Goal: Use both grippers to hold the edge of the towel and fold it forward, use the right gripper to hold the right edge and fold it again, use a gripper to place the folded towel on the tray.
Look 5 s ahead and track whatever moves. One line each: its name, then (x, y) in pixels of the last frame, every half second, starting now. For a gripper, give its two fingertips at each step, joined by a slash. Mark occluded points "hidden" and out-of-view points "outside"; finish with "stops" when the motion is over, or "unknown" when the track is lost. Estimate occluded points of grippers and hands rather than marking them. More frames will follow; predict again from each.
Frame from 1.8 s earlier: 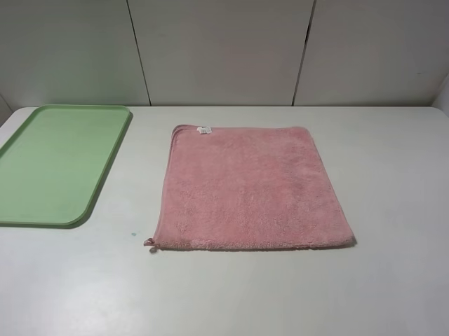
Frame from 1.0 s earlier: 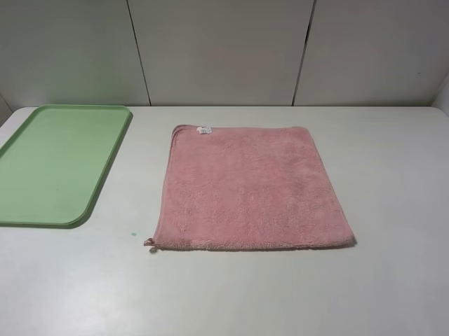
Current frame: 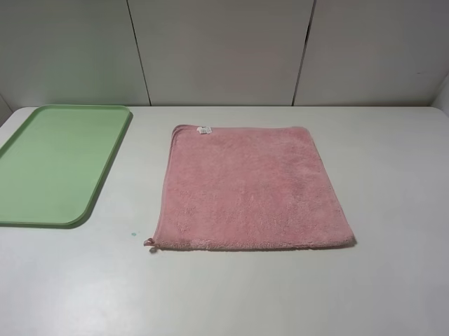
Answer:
left gripper: outside outside outside outside outside (2, 227)/(2, 224) (16, 203)/(16, 199) (46, 220)/(47, 176) (80, 262)/(83, 162) (104, 254)/(114, 169) (126, 251)/(136, 178)
right gripper: outside outside outside outside outside outside (434, 188)/(434, 184) (427, 198)/(439, 160) (416, 214)/(443, 128) (396, 223)/(404, 146) (374, 228)/(377, 159)

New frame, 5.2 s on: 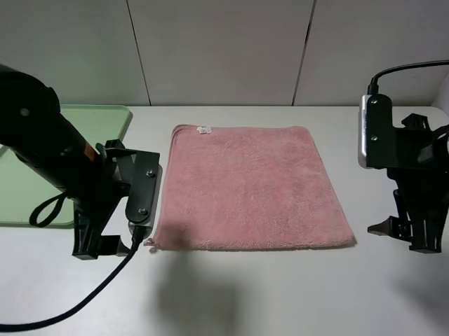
left gripper: (132, 253)/(142, 182) (144, 255)/(158, 191) (159, 258)/(173, 199) (164, 262)/(179, 206) (168, 260)/(182, 206) (169, 259)/(183, 206) (170, 258)/(183, 206) (169, 258)/(182, 207) (168, 256)/(180, 212) (168, 248)/(175, 222) (168, 238)/(170, 234)
right gripper: (368, 230)/(370, 162) (360, 237)/(360, 172) (357, 235)/(358, 171) (356, 234)/(358, 171) (356, 235)/(357, 171) (348, 244)/(346, 184) (336, 251)/(335, 196) (332, 260)/(331, 209) (331, 261)/(330, 213) (330, 260)/(329, 219) (328, 247)/(328, 226)

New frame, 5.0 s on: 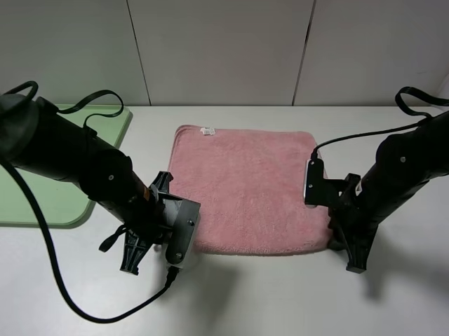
pink towel: (249, 192) (249, 192) (249, 191) (250, 189) (251, 187) (253, 190) (255, 196) (256, 199) (256, 203) (254, 205) (253, 206)
left gripper: (168, 237)/(170, 234) (168, 237)/(170, 233) (165, 232)/(167, 228) (160, 224)/(161, 220) (154, 215)/(156, 211) (149, 212)/(150, 208) (143, 213)/(145, 208) (143, 213)/(144, 208) (150, 208)/(151, 204) (157, 197)/(158, 193) (164, 182)/(165, 178)
right gripper: (328, 246)/(328, 227) (327, 239)/(327, 231) (330, 231)/(331, 227) (337, 221)/(337, 216) (343, 211)/(344, 206) (352, 207)/(354, 201) (364, 209)/(366, 201) (366, 210)/(368, 201) (352, 211)/(354, 205) (345, 207)/(347, 201) (341, 199)/(343, 194)

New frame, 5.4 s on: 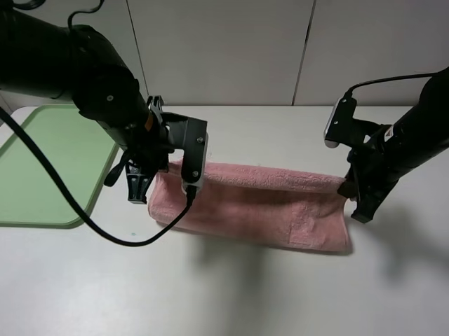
left gripper: (170, 169)/(172, 166) (173, 168)/(175, 165) (176, 168)/(177, 164) (178, 166)/(179, 162) (178, 162)/(180, 154) (176, 162)/(181, 145) (175, 171)/(184, 137) (174, 178)/(185, 132) stops
right gripper: (337, 192)/(339, 188) (335, 189)/(336, 185) (333, 187)/(335, 183) (333, 186)/(335, 182) (332, 184)/(335, 176) (327, 181)/(336, 163) (321, 182)/(337, 152) (318, 183)/(337, 148) stops

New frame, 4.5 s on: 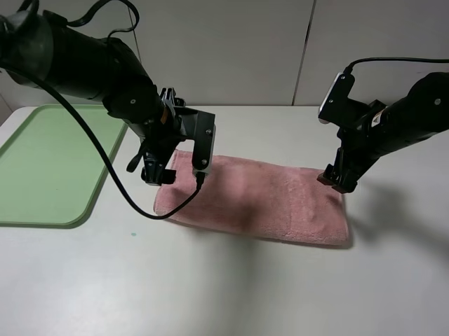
left gripper: (175, 179)/(186, 132) (177, 178)/(186, 131) (179, 177)/(185, 130) (178, 176)/(181, 129) (176, 168)/(169, 124) (174, 154)/(156, 117) (160, 127)/(136, 95) (98, 89)/(83, 73) (2, 98)/(1, 94) outside outside
right gripper: (317, 180)/(337, 146) (317, 181)/(337, 146) (316, 182)/(338, 147) (314, 181)/(339, 146) (314, 172)/(342, 143) (320, 160)/(345, 139) (325, 153)/(339, 142) (325, 153)/(335, 144) stops

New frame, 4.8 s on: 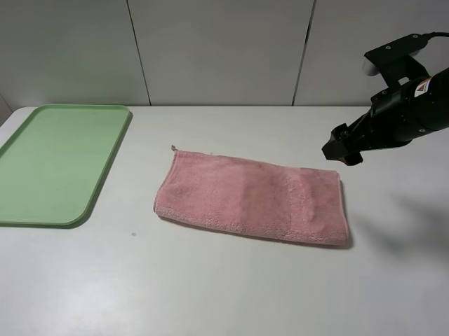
right gripper: (323, 150)/(333, 143) (322, 149)/(332, 142) (322, 148)/(332, 140) (321, 147)/(331, 139) (320, 146)/(330, 138) (320, 145)/(330, 137) (320, 144)/(328, 134) (320, 144)/(326, 131) (324, 164)/(328, 147) (328, 189)/(331, 167) (321, 195)/(319, 174)

